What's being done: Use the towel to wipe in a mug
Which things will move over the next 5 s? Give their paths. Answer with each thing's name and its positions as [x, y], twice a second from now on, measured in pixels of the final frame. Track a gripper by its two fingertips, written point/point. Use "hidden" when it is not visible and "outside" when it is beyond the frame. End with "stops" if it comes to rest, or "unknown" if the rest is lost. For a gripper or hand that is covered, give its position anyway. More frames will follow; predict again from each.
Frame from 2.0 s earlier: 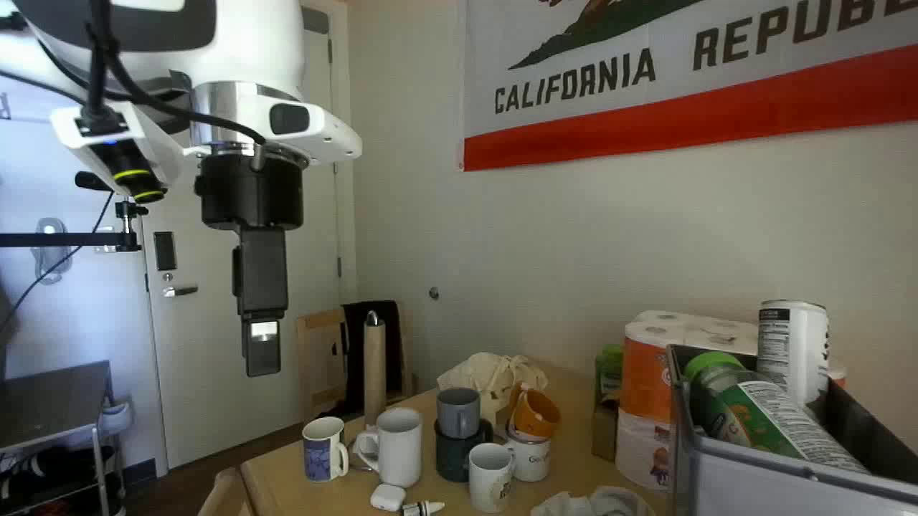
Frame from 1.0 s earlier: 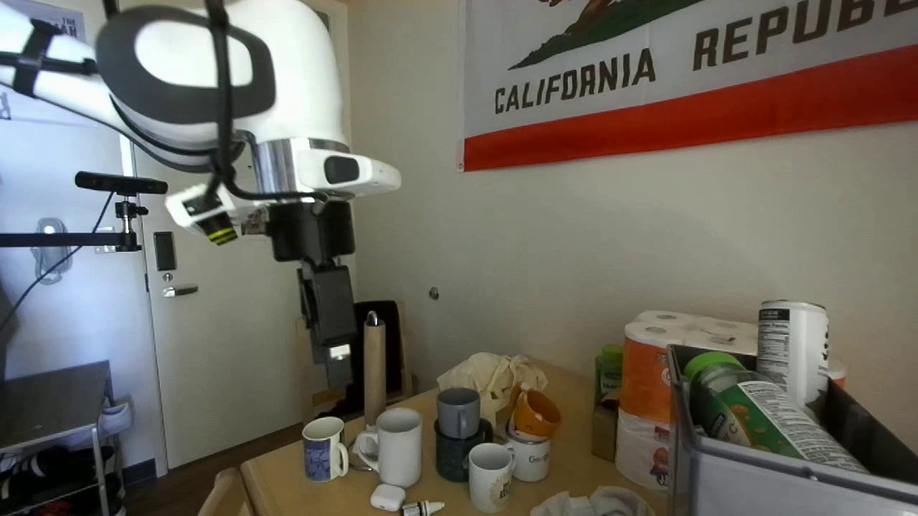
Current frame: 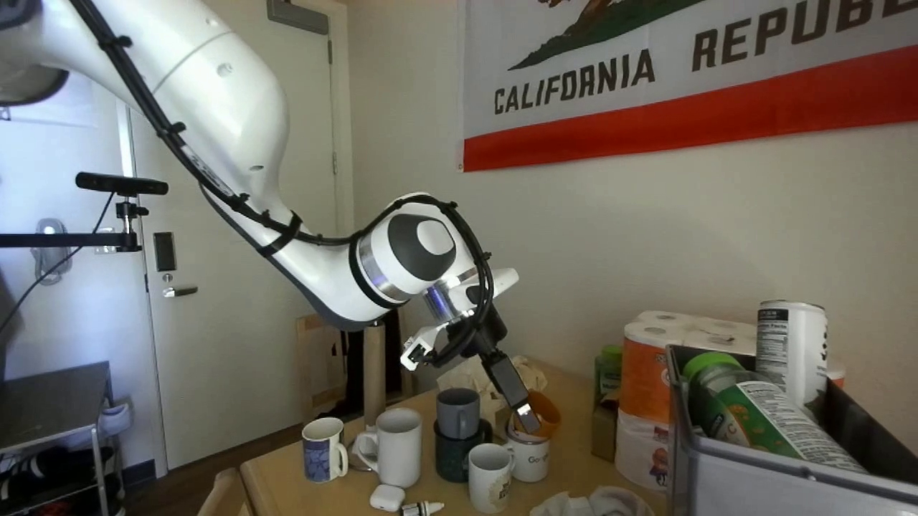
white towel: [592, 513] [592, 513] [592, 513] [592, 513] [592, 513] [590, 510] [588, 507] [577, 486] [550, 442] [516, 398] [479, 358]
gripper: [534, 426]/[518, 406] [537, 436]/[521, 416] [553, 492]/[535, 466] outside/[568, 494] outside outside outside [581, 465]/[579, 463] [555, 400]/[553, 399] [531, 358]/[528, 357] [491, 310]/[487, 311]

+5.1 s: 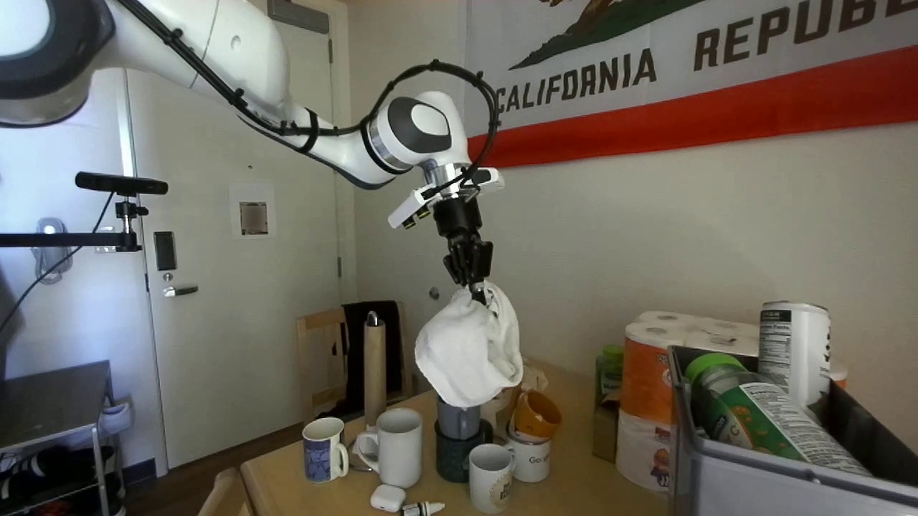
white towel: [469, 347] [432, 362] [389, 387] [389, 410] [397, 427] [393, 436] stops
gripper: [480, 306]/[477, 306] [439, 320]/[435, 319] [400, 350]/[396, 348] [401, 375]/[397, 373] [408, 397]/[404, 394] [403, 415]/[400, 412] [403, 421]/[400, 418] [395, 430]/[393, 427] [397, 432]/[395, 429] [393, 434]/[390, 431] [406, 434]/[403, 432]

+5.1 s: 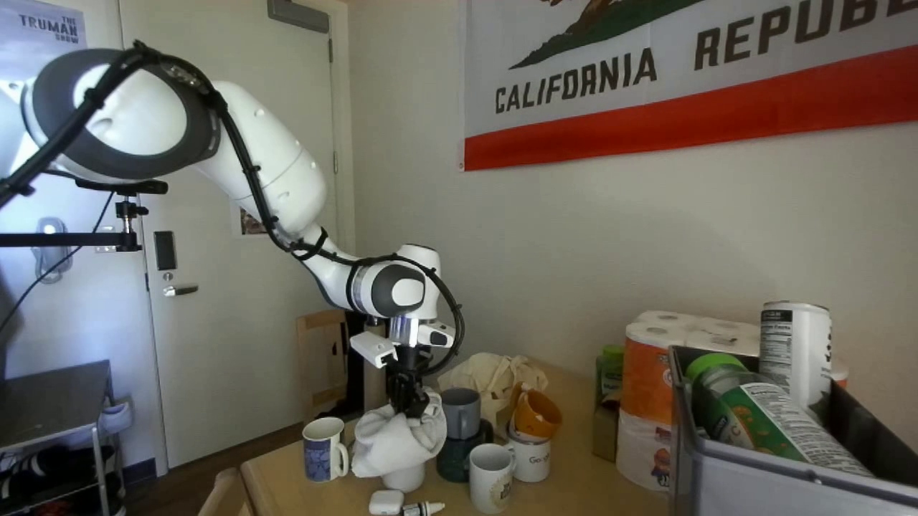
white towel: [397, 437] [396, 439] [393, 444] [399, 439] [400, 437] [400, 437] [407, 426] [453, 391] [545, 371] [601, 410] [610, 484]
gripper: [406, 436]/[403, 434] [404, 438]/[401, 435] [404, 443]/[401, 440] [406, 441]/[404, 438] [408, 442]/[406, 439] [409, 439]/[407, 436] [415, 412]/[413, 409] [459, 349]/[456, 347] [549, 309]/[546, 307] [616, 375]/[613, 372] [608, 479]/[605, 473]

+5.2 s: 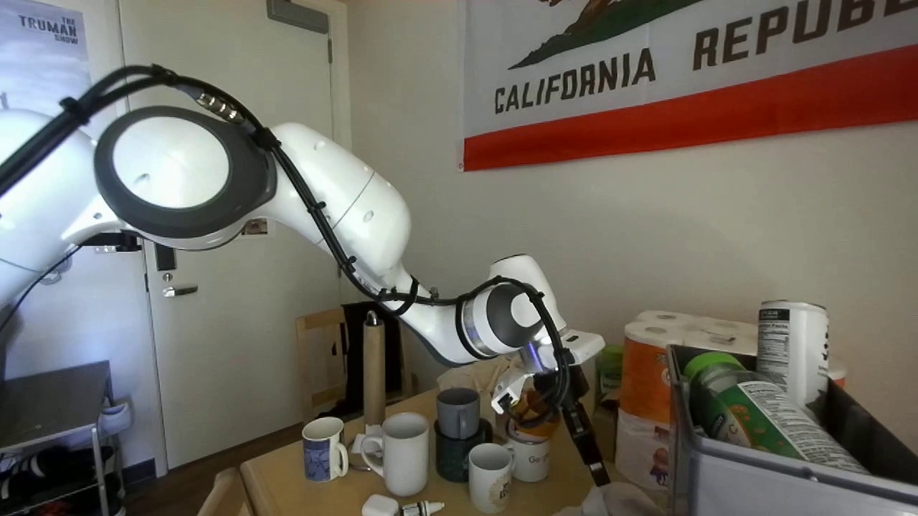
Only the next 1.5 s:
gripper: [605, 481]/[599, 468] [587, 411]/[575, 393] [551, 344]/[535, 337] [517, 312]/[495, 312]

